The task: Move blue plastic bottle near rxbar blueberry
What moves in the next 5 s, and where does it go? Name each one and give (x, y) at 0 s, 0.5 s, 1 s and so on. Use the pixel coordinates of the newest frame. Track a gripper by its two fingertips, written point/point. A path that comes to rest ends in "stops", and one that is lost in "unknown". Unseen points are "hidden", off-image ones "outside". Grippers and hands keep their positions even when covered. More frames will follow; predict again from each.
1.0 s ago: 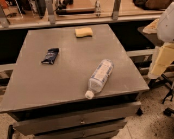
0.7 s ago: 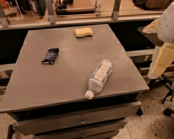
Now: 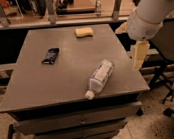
clear plastic bottle with blue label: (101, 77) (101, 77) (101, 77) (101, 80) (98, 80) (96, 74) (90, 62) (82, 46) (69, 39) (69, 48) (72, 54)
robot gripper with yellow fingers: (116, 32)/(136, 69) (103, 42)/(129, 73) (97, 52)/(126, 80) (99, 64)/(116, 83) (99, 68)/(111, 81) (100, 61)/(111, 75) (96, 51)/(106, 65) (90, 39)/(98, 54) (77, 35)/(82, 48) (77, 44)/(80, 54) (78, 49)/(79, 59)

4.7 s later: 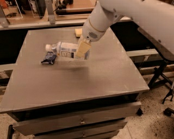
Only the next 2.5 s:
clear plastic bottle with blue label: (70, 51) (73, 55) (74, 56) stops
robot gripper with yellow fingers: (77, 47)/(79, 56) (79, 50)/(80, 60) (80, 50)/(80, 61) (80, 49)/(81, 59) (84, 49)/(84, 60) (87, 49)/(87, 60)

